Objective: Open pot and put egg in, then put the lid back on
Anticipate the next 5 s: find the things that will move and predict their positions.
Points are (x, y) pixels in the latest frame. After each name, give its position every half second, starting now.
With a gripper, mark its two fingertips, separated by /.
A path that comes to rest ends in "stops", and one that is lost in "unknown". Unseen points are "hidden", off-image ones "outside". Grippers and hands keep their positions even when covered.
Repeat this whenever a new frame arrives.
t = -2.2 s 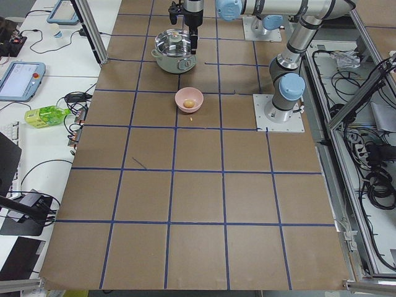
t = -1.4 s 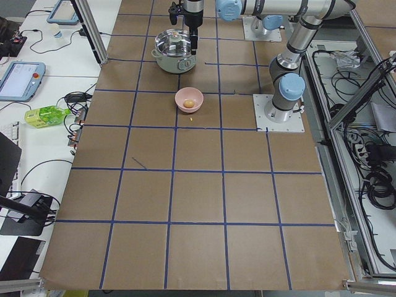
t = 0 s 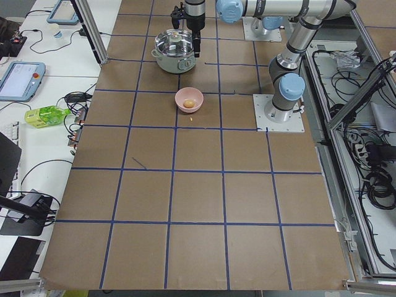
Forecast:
robot's left gripper: (197, 58)/(197, 46) (200, 73)/(200, 60) (197, 84)/(197, 70) (195, 90)/(195, 77) (193, 92)/(193, 80) (188, 99)/(189, 87) (185, 104)/(186, 92) (185, 105)/(186, 93) stops

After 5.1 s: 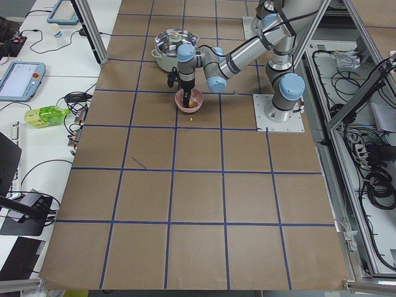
brown egg: (189, 103) (189, 103) (190, 103) (190, 103) (188, 101) (186, 96) (184, 91) (181, 84) (179, 73) (177, 63) (175, 55)
robot's left gripper: (187, 107)/(189, 96) (189, 107)/(190, 97) (190, 106)/(191, 100) (190, 106)/(191, 100) (189, 104)/(190, 99) (186, 95)/(187, 90) (184, 91)/(185, 85) (184, 90)/(185, 84) (183, 87)/(184, 81) (179, 72)/(180, 66) (176, 50)/(177, 45)
robot's right gripper: outside outside (175, 6)/outside (175, 31)/(180, 23) (174, 39)/(178, 29) (173, 41)/(176, 31) (173, 41)/(176, 33) (174, 40)/(176, 35) (179, 25)/(181, 20) outside outside

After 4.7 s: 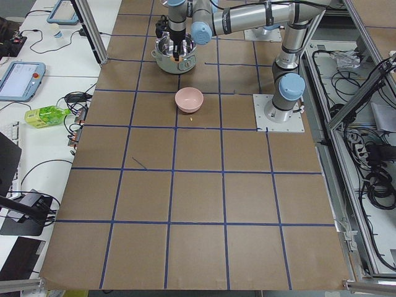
brown egg: (176, 59) (174, 52) (173, 48) hidden hidden hidden hidden hidden hidden hidden hidden
glass pot lid: hidden hidden hidden hidden hidden hidden (173, 31) (174, 34) (174, 38) (173, 40) (172, 41)
robot's left gripper: (177, 61)/(178, 55) (174, 48)/(176, 43) (172, 52)/(174, 48) (171, 53)/(174, 48) (169, 55)/(172, 44) (184, 58)/(184, 45) (191, 54)/(191, 42) stops
robot's right gripper: outside outside outside outside outside (173, 13)/(174, 9) (173, 33)/(174, 27) (173, 36)/(174, 31) (173, 37)/(174, 32) stops

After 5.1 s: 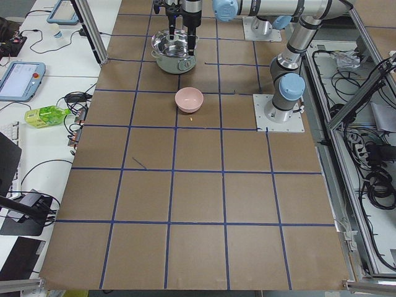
robot's right gripper: (172, 40)/(172, 35) (172, 40)/(173, 35) (173, 40)/(174, 35) (173, 40)/(173, 35) (173, 40)/(173, 35) (173, 40)/(173, 34) (173, 40)/(173, 32) (173, 28)/(174, 19) outside outside outside

